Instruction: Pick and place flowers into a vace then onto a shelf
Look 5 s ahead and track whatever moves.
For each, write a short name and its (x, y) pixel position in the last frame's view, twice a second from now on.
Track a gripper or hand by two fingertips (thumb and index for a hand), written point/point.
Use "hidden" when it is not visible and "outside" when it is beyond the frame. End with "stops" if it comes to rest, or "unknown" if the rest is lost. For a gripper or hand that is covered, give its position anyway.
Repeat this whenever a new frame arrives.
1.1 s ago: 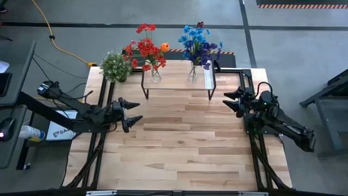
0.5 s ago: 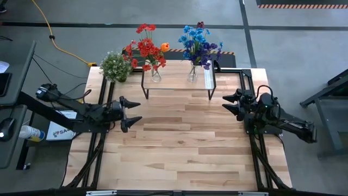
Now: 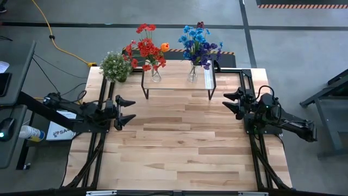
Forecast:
human hand: outside outside outside outside outside outside outside (0, 137)/(3, 133) (0, 134)/(5, 131) (1, 128)/(10, 126) (2, 125)/(12, 124)
robot's right gripper: (223, 102)/(224, 95) (223, 99)/(224, 93) (222, 103)/(224, 96) (219, 109)/(220, 101) (218, 111)/(219, 103) (220, 118)/(218, 110) stops

